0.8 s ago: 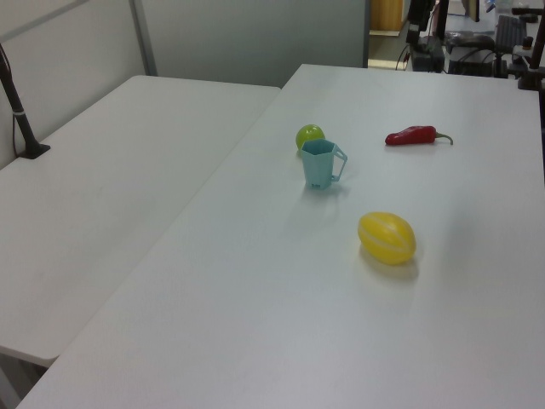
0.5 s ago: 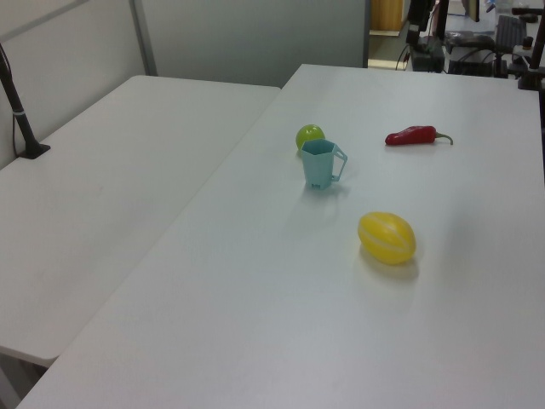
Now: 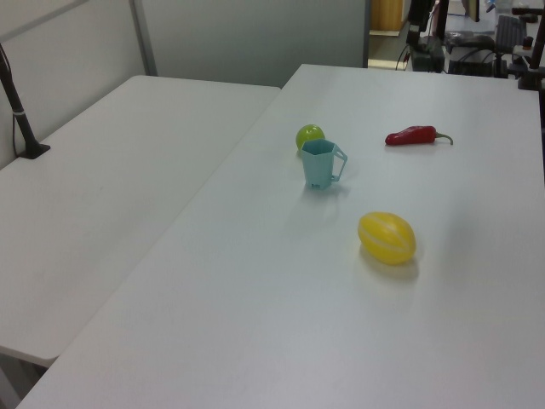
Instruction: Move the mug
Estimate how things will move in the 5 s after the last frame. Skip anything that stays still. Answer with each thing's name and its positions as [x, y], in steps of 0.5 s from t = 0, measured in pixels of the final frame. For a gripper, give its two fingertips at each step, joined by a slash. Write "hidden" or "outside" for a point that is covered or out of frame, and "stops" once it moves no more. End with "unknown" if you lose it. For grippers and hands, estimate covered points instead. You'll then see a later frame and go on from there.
teal mug: [321, 164] [321, 164] [321, 164] [321, 164] [321, 164] [321, 164] [321, 164] [319, 162] [319, 144] [339, 109] [386, 104]
gripper: [419, 31]/[410, 43] [398, 40]/[388, 52] [362, 77]/[351, 90] [353, 108]/[343, 123] [351, 129]/[341, 146] [345, 152]/[336, 166] [341, 163]/[335, 175] [340, 169]/[337, 174] [339, 163]/[336, 168] [358, 110]/[355, 114] [414, 107]/[413, 112]

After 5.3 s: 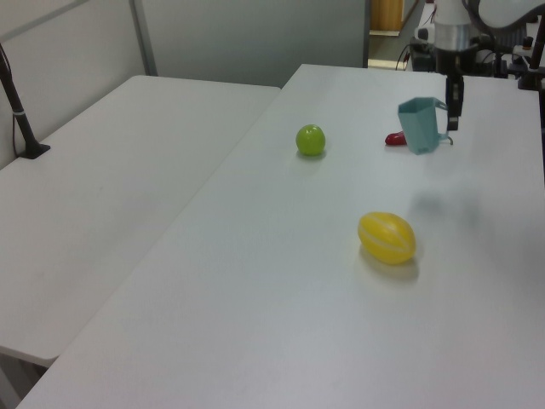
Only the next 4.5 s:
teal mug: [422, 124] [431, 155] [432, 167] stops
gripper: [451, 126]/[452, 130] [461, 155]/[462, 160] [457, 167]/[457, 172] [459, 170]/[459, 178] [459, 160]/[459, 178] [453, 113]/[449, 130] [451, 56]/[449, 67] [454, 38]/[443, 49] [419, 43]/[407, 53] [412, 47]/[404, 58]

